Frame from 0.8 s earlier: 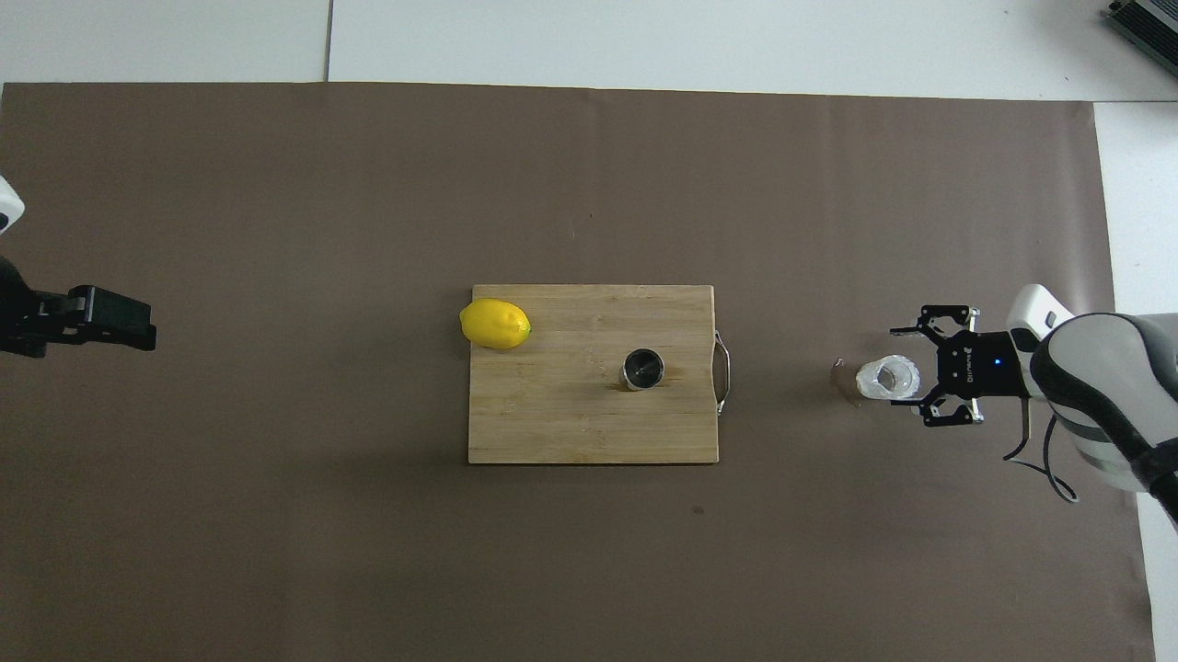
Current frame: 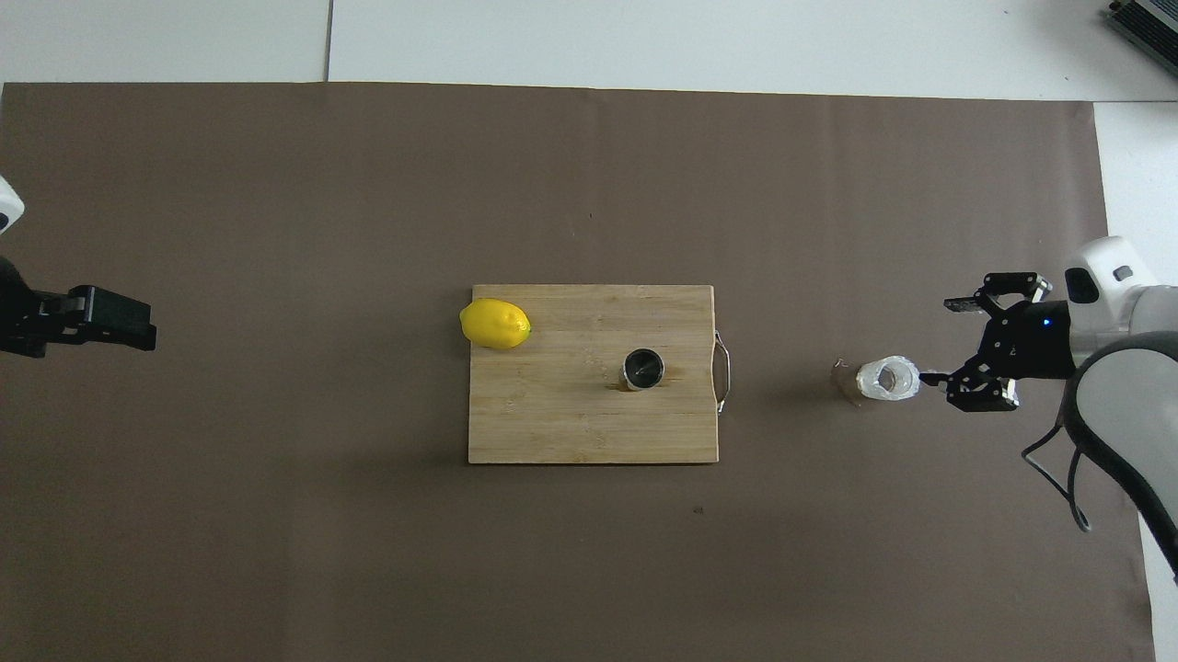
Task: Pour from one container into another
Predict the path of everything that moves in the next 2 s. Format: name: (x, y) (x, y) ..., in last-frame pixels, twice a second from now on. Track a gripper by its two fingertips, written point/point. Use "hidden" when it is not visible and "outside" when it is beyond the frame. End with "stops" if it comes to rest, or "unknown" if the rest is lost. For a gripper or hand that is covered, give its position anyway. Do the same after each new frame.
robot's right gripper: (947, 307)/(925, 376) (991, 281)/(933, 335) (1039, 278)/(946, 296) (1045, 298)/(945, 292) (1048, 318)/(948, 308)

